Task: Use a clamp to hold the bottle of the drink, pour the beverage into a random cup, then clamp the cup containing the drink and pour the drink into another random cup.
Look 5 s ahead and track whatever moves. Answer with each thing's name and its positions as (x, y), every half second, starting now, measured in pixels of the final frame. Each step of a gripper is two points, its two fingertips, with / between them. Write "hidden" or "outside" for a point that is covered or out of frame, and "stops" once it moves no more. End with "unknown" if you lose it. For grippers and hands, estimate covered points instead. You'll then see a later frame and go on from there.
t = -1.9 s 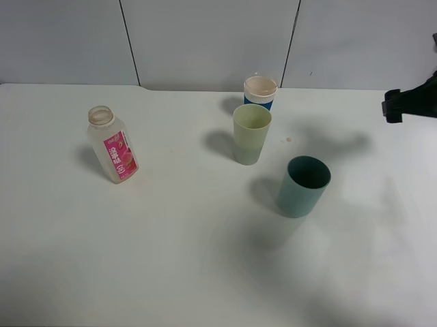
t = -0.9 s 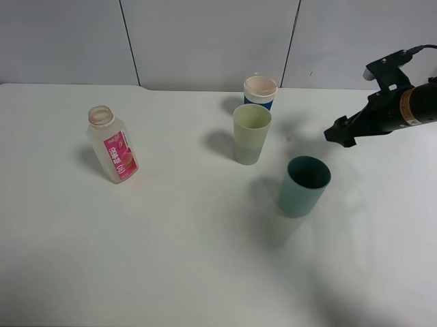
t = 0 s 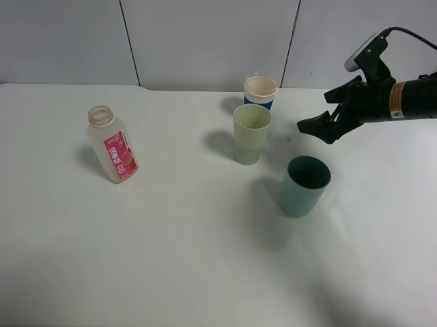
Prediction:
pale green plastic cup: (251, 134) (251, 134) (251, 134) (251, 134) (248, 133) (245, 132) (245, 132) (245, 132) (245, 132) (248, 119) (257, 89)
black robot gripper: (297, 124)/(324, 95) (287, 143)/(310, 114) (279, 135)/(300, 107) (268, 141)/(283, 111) (257, 145)/(267, 114) (248, 151)/(256, 119) (241, 157)/(250, 123) (234, 157)/(245, 123) (232, 154)/(242, 124) (234, 140)/(243, 114) (242, 112)/(250, 86)

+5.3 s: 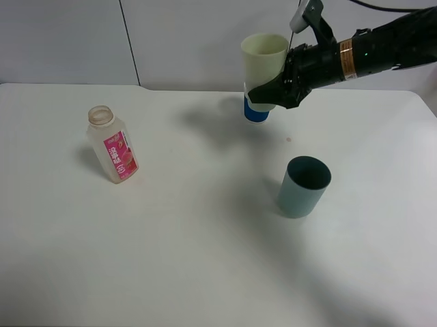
pale green plastic cup: (264, 72) (305, 55) (341, 60) (371, 65) (402, 67) (386, 88) (353, 110) (334, 115) (333, 117) (327, 113) (313, 117)
black robot gripper: (248, 94)/(255, 69) (282, 79)/(291, 54) (312, 86)/(322, 59) (340, 91)/(350, 63) (369, 93)/(381, 65) (359, 116)/(372, 86) (337, 138)/(347, 108) (323, 142)/(333, 112) (325, 144)/(333, 111) (320, 140)/(328, 107) (307, 143)/(315, 110)

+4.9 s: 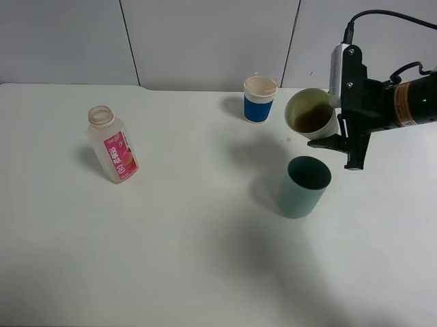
pale green plastic cup: (313, 117) (313, 117) (313, 97) (302, 95) (305, 91) (317, 81) (319, 100) (320, 108) (321, 110) stops
black robot gripper: (307, 143)/(315, 110) (307, 143)/(315, 110) (303, 126)/(313, 95) (294, 123)/(303, 89) (295, 121)/(303, 81) (304, 111)/(309, 69) (311, 119)/(303, 79) (315, 122)/(301, 84) (319, 120)/(301, 85) (322, 118)/(301, 86) (324, 116)/(301, 87)

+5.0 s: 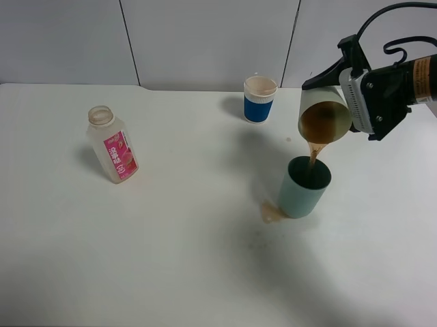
pale green plastic cup: (323, 112) (320, 113) (318, 113) (309, 114) (307, 112) (301, 84) (286, 38) (271, 44) (263, 70) (254, 93) (240, 99)
black robot gripper: (324, 117)/(302, 87) (324, 114)/(297, 90) (325, 110)/(293, 92) (319, 105)/(284, 97) (314, 108)/(283, 93) (292, 114)/(296, 76) (261, 67)/(279, 40) (244, 65)/(269, 45) (237, 87)/(262, 69) (232, 110)/(252, 90) (226, 119)/(238, 96)

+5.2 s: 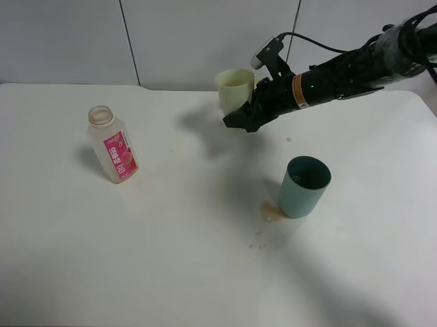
pale green plastic cup: (236, 99) (230, 110) (224, 122) (221, 130) (220, 132) stops
black robot gripper: (223, 121)/(233, 96) (218, 133)/(228, 107) (214, 145)/(222, 118) (210, 152)/(219, 125) (209, 154)/(218, 127) (207, 155)/(217, 128) (206, 158)/(216, 127) (203, 147)/(216, 112) (200, 121)/(216, 90) outside outside

